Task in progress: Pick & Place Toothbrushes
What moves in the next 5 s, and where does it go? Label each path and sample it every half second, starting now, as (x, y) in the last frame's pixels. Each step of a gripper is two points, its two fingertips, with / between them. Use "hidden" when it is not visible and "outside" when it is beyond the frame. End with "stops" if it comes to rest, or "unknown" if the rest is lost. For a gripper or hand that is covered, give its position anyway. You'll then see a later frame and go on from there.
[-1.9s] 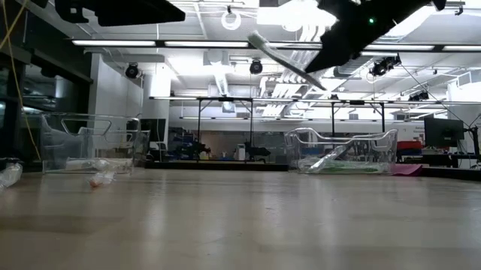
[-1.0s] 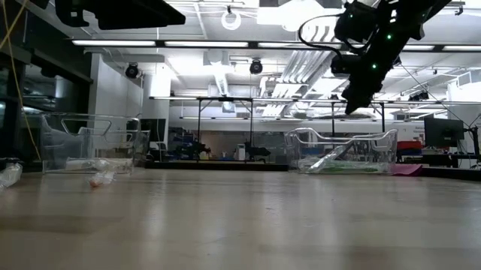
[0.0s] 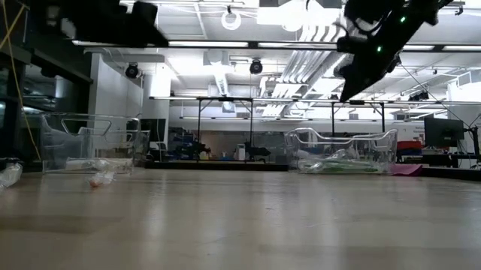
wrapped orange toothbrush: (102, 178) (102, 178) (102, 178) (102, 178) (109, 178) (144, 161) (183, 131) (213, 98) (179, 75) (125, 80) (102, 98)
robot's left gripper: (171, 37)/(152, 37) (153, 92)/(129, 100) (115, 137)/(80, 145) (118, 169)/(83, 170) (109, 188)/(87, 190) (132, 170)/(131, 171) (192, 133)/(192, 133) (233, 102)/(232, 102) (192, 65)/(191, 65) (124, 84)/(124, 84) (117, 102)/(117, 102)
robot's right gripper: (342, 102)/(349, 98) (340, 71)/(341, 77) (357, 55)/(352, 67) (357, 51)/(351, 64) (357, 51)/(351, 64) (356, 50)/(350, 63) (352, 59)/(345, 71) (324, 64)/(318, 74) (320, 78)/(314, 86) (316, 74)/(311, 82) (316, 74)/(310, 82)

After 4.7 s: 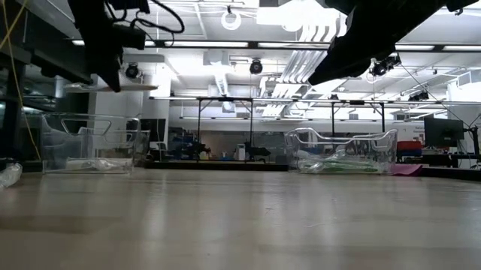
wrapped orange toothbrush: (110, 87) (97, 105) (84, 124) (84, 133) (85, 154) (86, 159) stops
robot's left gripper: (117, 90)/(117, 90) (114, 110)/(115, 110) (102, 125)/(103, 125) (102, 123)/(107, 126) (111, 117)/(116, 121) (139, 98)/(134, 101) (152, 65)/(139, 66) (138, 69)/(114, 71) (122, 104)/(66, 112) (114, 118)/(37, 121) (69, 149)/outside

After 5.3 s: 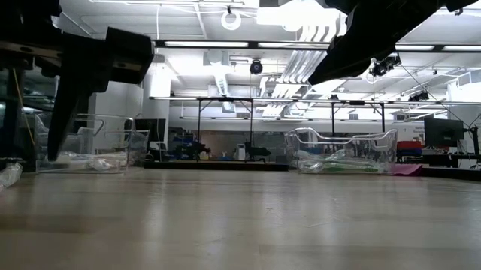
wrapped orange toothbrush: (5, 178) (5, 178) (5, 178) (5, 178) (13, 186) (46, 187) (86, 130) (114, 72) (115, 79) (99, 109) (95, 145)
robot's left gripper: (60, 156)/outside (137, 93)/(53, 98) (78, 132)/outside (38, 198)/outside (26, 202)/outside (51, 199)/(46, 199) (103, 122)/(101, 122) (121, 79)/(120, 79) (132, 80)/(131, 81) (123, 118)/(123, 119) (122, 129)/(119, 130)

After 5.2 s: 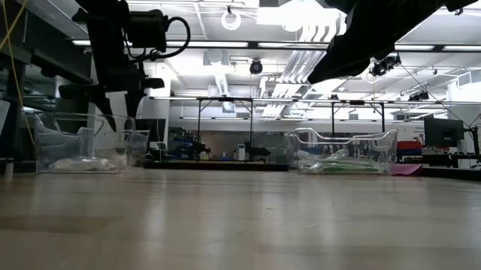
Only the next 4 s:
robot's left gripper: (128, 128)/(115, 131) (144, 114)/(128, 116) (163, 61)/(142, 63) (149, 24)/(132, 29) (126, 39)/(110, 44) (125, 59)/(115, 66) (123, 60)/(112, 67) (120, 78)/(108, 88) (120, 77)/(107, 87)
robot's right gripper: (316, 73)/(310, 81) (317, 75)/(311, 83) (342, 65)/(332, 78) (376, 33)/(363, 52) (377, 29)/(365, 46) (366, 74)/(360, 86) (373, 62)/(365, 74) stops

